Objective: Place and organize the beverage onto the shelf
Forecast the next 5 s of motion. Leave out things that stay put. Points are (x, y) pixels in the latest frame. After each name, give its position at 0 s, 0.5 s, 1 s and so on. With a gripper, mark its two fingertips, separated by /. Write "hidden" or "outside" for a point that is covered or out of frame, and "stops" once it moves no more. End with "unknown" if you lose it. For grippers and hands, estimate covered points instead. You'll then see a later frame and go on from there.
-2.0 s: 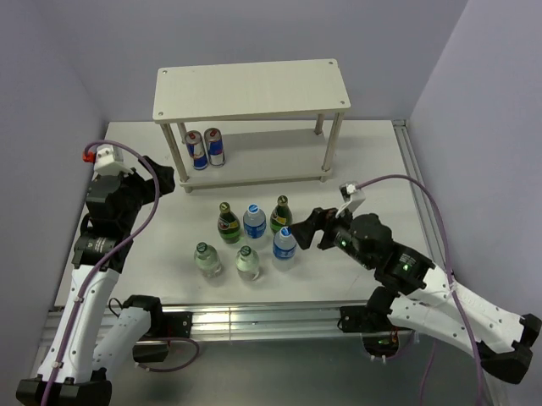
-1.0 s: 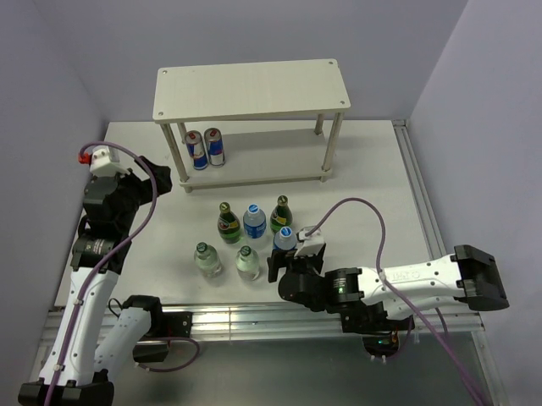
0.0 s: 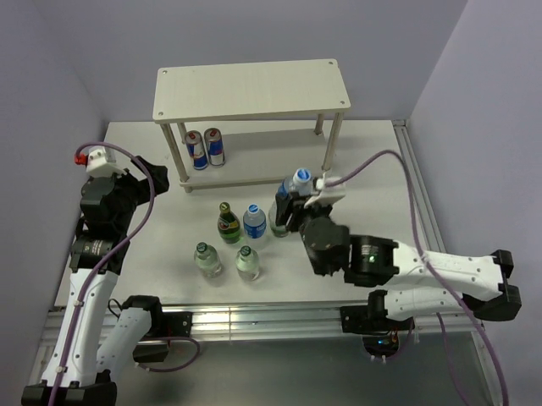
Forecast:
blue-label plastic bottle: (288, 203) (321, 101) (314, 68) (311, 55) (309, 54) (311, 53) stops
robot's right gripper: (279, 193)/(300, 192) (313, 62)/(340, 68) (299, 35)/(323, 38) (302, 49)/(324, 53) (300, 50)/(328, 57) (293, 53)/(327, 60) (297, 101)/(331, 108) (257, 204)/(287, 199) (244, 221)/(274, 215) (236, 229)/(264, 222) (235, 218)/(262, 216)

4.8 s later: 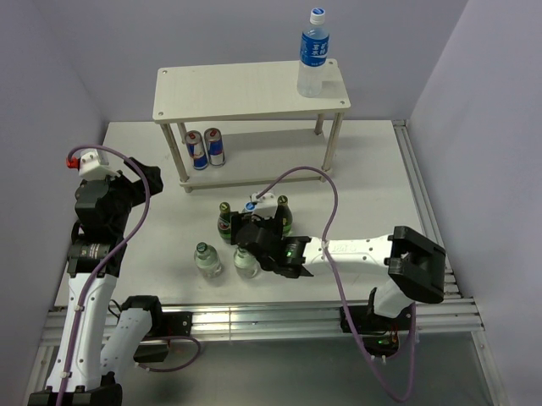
blue-label plastic bottle: (252, 223) (252, 222) (255, 213) (274, 154) (292, 77) (289, 59) (291, 63) (289, 65) (285, 58) stops
robot's right gripper: (235, 223)/(264, 219) (240, 214)/(258, 213) (251, 217)/(270, 215) (259, 148)/(284, 146) (303, 28)/(332, 36) (281, 41)/(307, 44) (283, 46)/(307, 50) (280, 50)/(303, 55) (275, 42)/(309, 52) (273, 51)/(307, 60) (287, 96)/(322, 105)

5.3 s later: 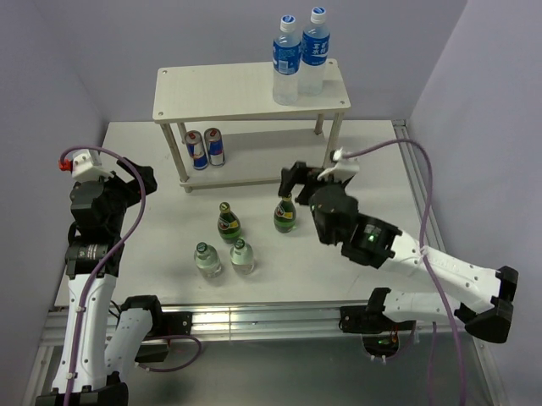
green glass bottle: (285, 213) hidden hidden hidden hidden hidden hidden hidden hidden hidden (299, 145)
robot's right gripper: (282, 169)/(315, 173) (269, 211)/(298, 212) (271, 209)/(299, 213) (272, 216)/(299, 220) (275, 213)/(297, 217) (278, 213)/(300, 215) (284, 179)/(306, 183) (291, 148)/(312, 155) (291, 152)/(312, 159) (287, 146)/(312, 155) (285, 152)/(311, 160)

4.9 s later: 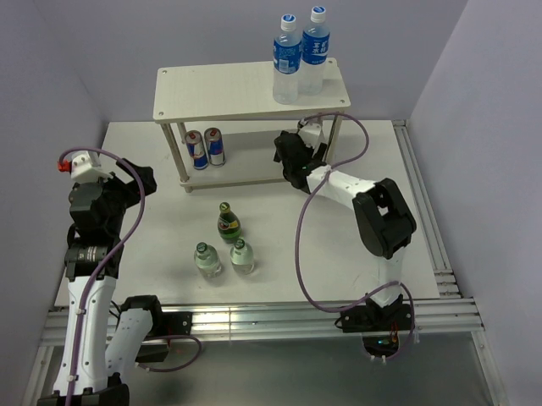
green glass bottle: (229, 224) (229, 224) (229, 224) (229, 224) (229, 224) (229, 224) (232, 222) (238, 215) hidden (272, 157) (271, 153)
robot's right gripper: (286, 151)/(311, 159) (265, 164)/(293, 169) (224, 199)/(255, 193) (211, 215)/(240, 207) (214, 211)/(234, 206) (220, 205)/(230, 203) (223, 203)/(233, 201) (242, 187)/(252, 186) (270, 159)/(280, 159) (270, 132)/(280, 133) (268, 132)/(278, 133)

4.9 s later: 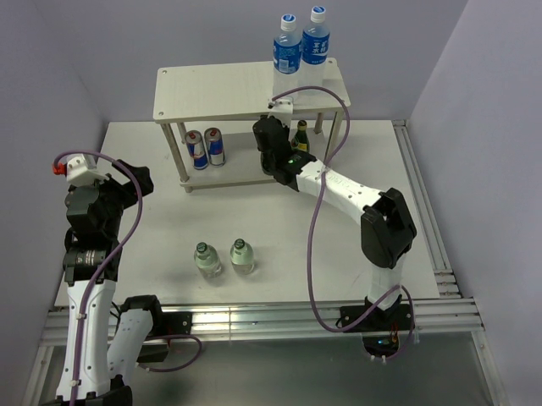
robot's left gripper: (117, 182)/(146, 168) (117, 182)/(146, 168) (117, 182)/(146, 168) (117, 182)/(146, 168) (117, 182)/(145, 168) (155, 183)/(185, 177) (174, 216)/(204, 210) (192, 250)/(224, 243) (187, 250)/(218, 241) (192, 248)/(209, 245) (197, 244)/(206, 243)
robot's right gripper: (268, 132)/(277, 133) (269, 130)/(278, 131) (270, 126)/(280, 128) (263, 121)/(291, 127) (265, 132)/(294, 138) (276, 169)/(307, 175) (284, 210)/(315, 214) (297, 217)/(327, 222) (301, 220)/(330, 225) stops

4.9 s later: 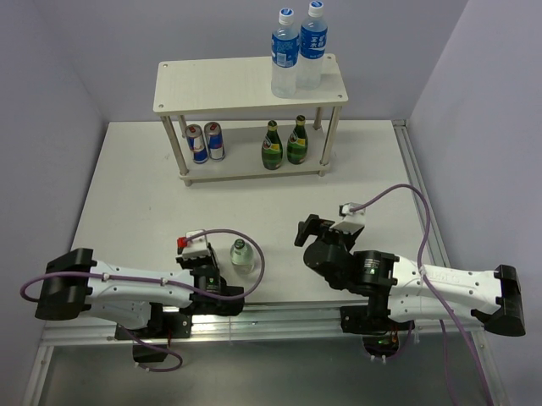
clear glass bottle: (207, 260) (211, 244) (196, 208) (228, 196) (235, 177) (192, 95) (173, 74) (174, 69) stops
robot's left gripper: (196, 244)/(205, 243) (200, 227)/(209, 224) (185, 197)/(196, 194) (213, 177)/(225, 175) (230, 163)/(241, 163) (179, 63)/(191, 62) (154, 46)/(166, 45) (160, 40)/(172, 39) (151, 33)/(179, 29) (141, 45)/(179, 40) (142, 109)/(181, 107)
robot's right gripper: (301, 222)/(331, 228) (302, 224)/(332, 229) (303, 223)/(332, 228) (304, 221)/(333, 227) (309, 220)/(338, 226) (314, 220)/(343, 226) (323, 219)/(351, 227) stops

